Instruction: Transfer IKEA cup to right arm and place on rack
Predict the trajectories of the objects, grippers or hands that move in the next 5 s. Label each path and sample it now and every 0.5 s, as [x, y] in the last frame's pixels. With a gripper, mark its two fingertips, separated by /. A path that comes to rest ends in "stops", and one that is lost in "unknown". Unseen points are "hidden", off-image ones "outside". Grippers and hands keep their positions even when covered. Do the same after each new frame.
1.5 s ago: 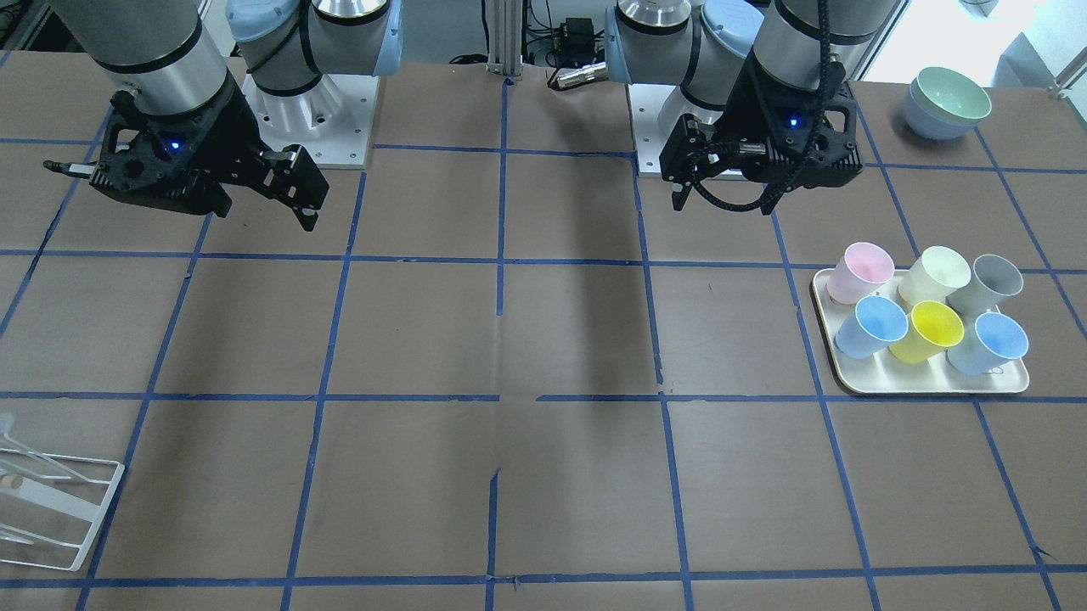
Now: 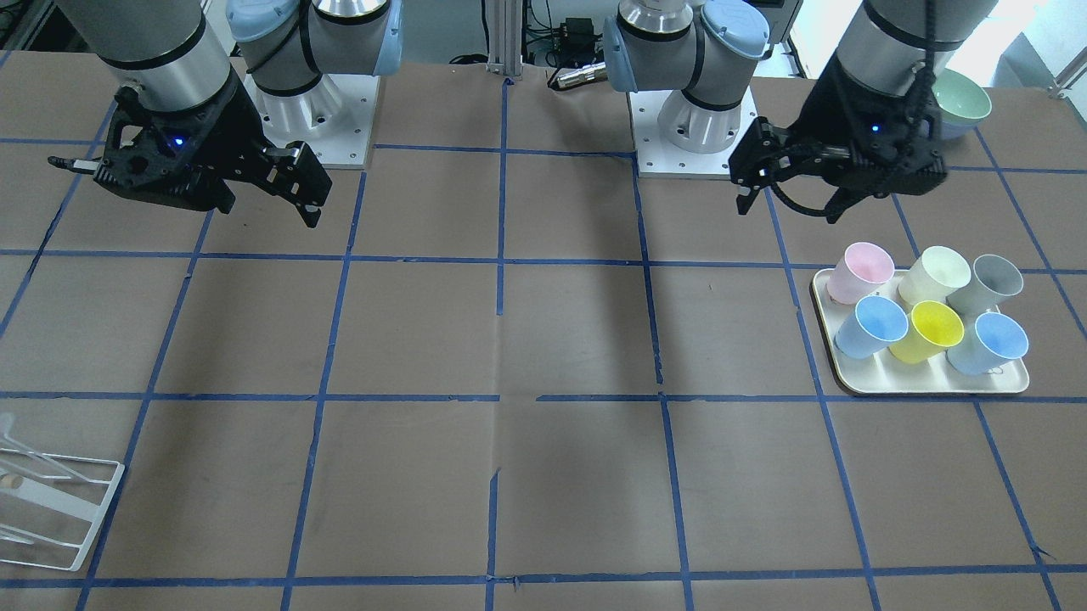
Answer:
robot's left gripper: [825, 219]/[744, 210] [965, 247]/[886, 227] [1041, 303]/[971, 272] [1022, 319]/[969, 283] [1003, 333]/[953, 297] [1006, 345]/[953, 309] [1002, 354]/[948, 317] [991, 361]/[940, 325] [978, 362]/[936, 331] [961, 359]/[934, 338] [951, 352]/[944, 346]
robot's right gripper: [315, 220]/[239, 208] [315, 219]/[239, 207] [315, 218]/[238, 207] [335, 208]/[260, 203] [426, 172]/[364, 190] [493, 101]/[450, 148] [486, 59]/[472, 127] [477, 90]/[484, 151] [475, 95]/[484, 157] stops

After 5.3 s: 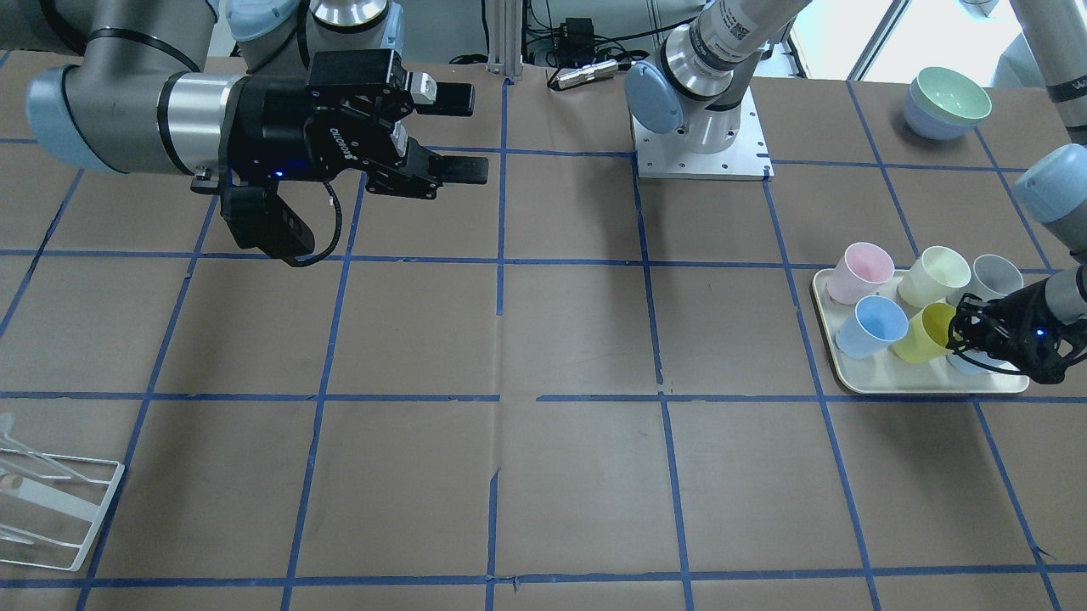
yellow cup: [927, 333] [919, 291] [911, 250] [824, 204] [715, 156] [606, 107] [555, 85] [528, 75] stops
robot's left gripper: [952, 348]/[951, 347] [975, 328]/[974, 327] [959, 275]/[957, 274] [844, 233]/[844, 232] [729, 191]/[729, 189] [614, 138]/[614, 136] [563, 116]/[563, 114] [542, 106]/[542, 104] stops
robot's right gripper: [471, 103]/[486, 165] [468, 105]/[484, 166] [450, 113]/[469, 174] [432, 124]/[451, 186] [444, 127]/[452, 193] [442, 115]/[456, 183] [438, 98]/[463, 163] [459, 84]/[481, 149] [471, 76]/[491, 138] [478, 70]/[495, 125] [483, 73]/[498, 124]

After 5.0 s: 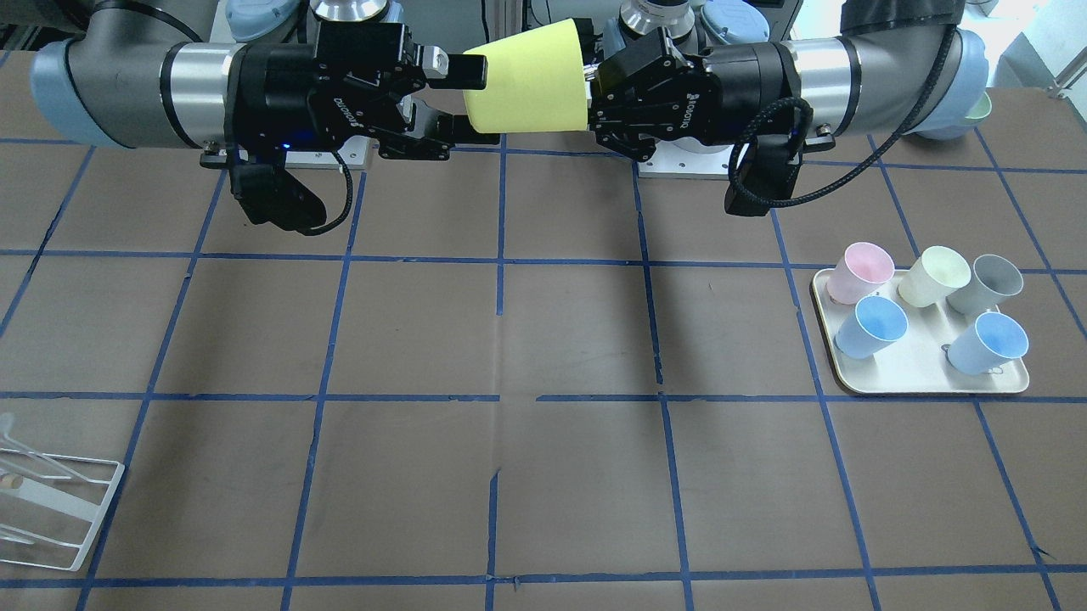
yellow cup: [527, 80] [527, 81] [514, 87] [499, 93] [479, 104] [413, 164] [346, 204] [276, 235] [165, 248] [102, 280] [65, 323]
robot's left gripper: [539, 112]/[539, 110] [539, 112]/[539, 110] [539, 112]/[539, 109] [548, 134]/[545, 84] [572, 130]/[568, 68] [628, 158]/[591, 114] [715, 218]/[653, 201] [760, 263]/[685, 262] [787, 250]/[706, 254] [762, 256]/[681, 257] [759, 251]/[679, 251]
robot's right gripper: [483, 74]/[498, 124] [487, 76]/[501, 125] [495, 81]/[505, 121] [486, 83]/[497, 122] [446, 106]/[463, 142] [366, 163]/[386, 191] [344, 217]/[331, 232] [281, 230]/[242, 241] [190, 237]/[133, 245] [102, 260]/[34, 267] [41, 314]/outside

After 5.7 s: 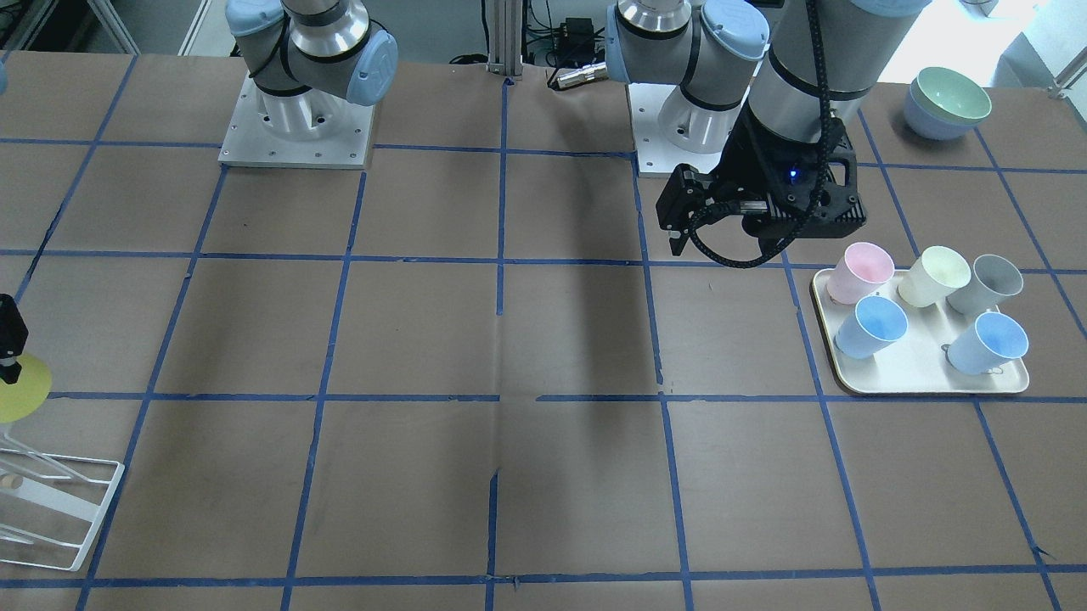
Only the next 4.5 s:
yellow cup: [12, 384] [10, 400] [11, 412] [19, 418] [27, 423] stops
robot's right gripper: [23, 373]/outside [21, 386]/outside [26, 407]/outside [42, 415]/outside [49, 419]/outside [49, 410]/outside [49, 362]/outside [112, 283]/[27, 291] [242, 238]/[161, 240] [314, 206]/[233, 207]

